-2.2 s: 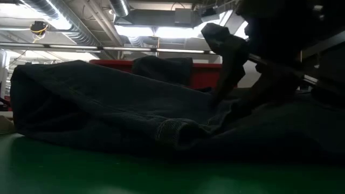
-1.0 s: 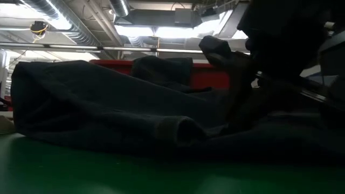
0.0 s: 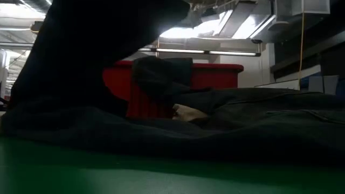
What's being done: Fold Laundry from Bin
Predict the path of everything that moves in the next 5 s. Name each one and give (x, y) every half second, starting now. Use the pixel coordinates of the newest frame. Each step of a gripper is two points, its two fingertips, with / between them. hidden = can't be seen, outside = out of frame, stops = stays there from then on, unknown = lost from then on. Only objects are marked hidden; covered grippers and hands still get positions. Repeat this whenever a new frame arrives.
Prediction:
left gripper: outside outside outside (26, 80)/(30, 75) (36, 93)/(40, 88) (34, 95)/(39, 90) (24, 86)/(28, 83) outside (25, 55)/(34, 52) (47, 68)/(63, 64) (44, 91)/(59, 87)

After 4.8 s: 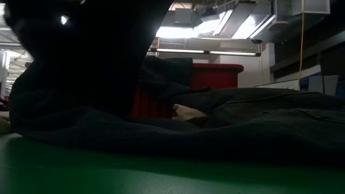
dark blue jeans: (152, 99) (152, 99) (137, 101) (151, 119) (153, 120) (151, 113) stops
left gripper: (49, 78)/(67, 73) (38, 110)/(46, 109) outside outside outside outside outside outside outside outside outside

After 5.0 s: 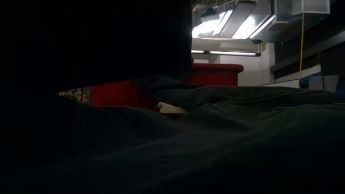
dark blue jeans: (151, 113) (169, 134) (172, 138) (172, 138) (172, 140) (172, 141) (172, 141) (172, 141) (173, 141) (174, 139) (176, 140)
right gripper: outside (167, 15)/(172, 16) (195, 39)/(200, 36) (230, 57)/(257, 44) (247, 92)/(283, 101) (261, 119)/(302, 122) (270, 87)/(324, 91) (330, 75)/(344, 78) outside outside outside

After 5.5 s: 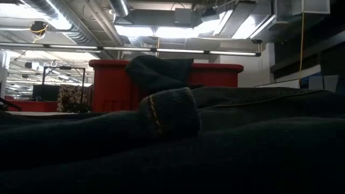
left gripper: outside (119, 25)/(130, 22) (116, 56)/(125, 54) (125, 61)/(132, 59) (135, 66)/(139, 64) (139, 50)/(142, 48) (142, 34)/(145, 33) (145, 26)/(148, 24) (146, 28)/(149, 27) stops
right gripper: outside outside outside outside outside outside outside outside outside (155, 14)/(166, 21) (156, 27)/(168, 33)

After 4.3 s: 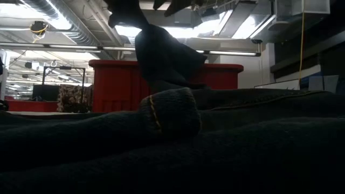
dark blue jeans: (177, 137) (177, 137) (177, 137) (177, 137) (177, 136) (178, 134) (179, 132) stops
left gripper: (147, 29)/(149, 27) (147, 29)/(150, 27) (148, 29)/(151, 28) (149, 29)/(152, 27) (146, 26)/(150, 23) (138, 21)/(143, 15) (144, 35)/(148, 28) (151, 50)/(152, 42) (154, 59)/(159, 48) (161, 66)/(167, 53) (171, 57)/(175, 47)
right gripper: (155, 9)/(165, 16) (156, 22)/(167, 28) (156, 32)/(166, 38) (156, 32)/(162, 35) (160, 24)/(164, 26) (170, 6)/(174, 8) outside outside outside outside outside

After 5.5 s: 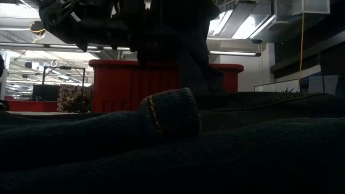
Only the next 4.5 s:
dark blue jeans: (180, 130) (179, 129) (177, 126) (174, 126) (173, 128) stops
left gripper: (181, 48)/(183, 42) (180, 32)/(182, 29) (161, 19)/(163, 16) (140, 21)/(143, 18) (127, 28)/(129, 25) (114, 35)/(116, 32) stops
right gripper: outside outside outside outside outside (160, 12)/(171, 16) (175, 28)/(182, 27) (195, 38)/(199, 34) (232, 67)/(238, 63) (250, 94)/(258, 90)

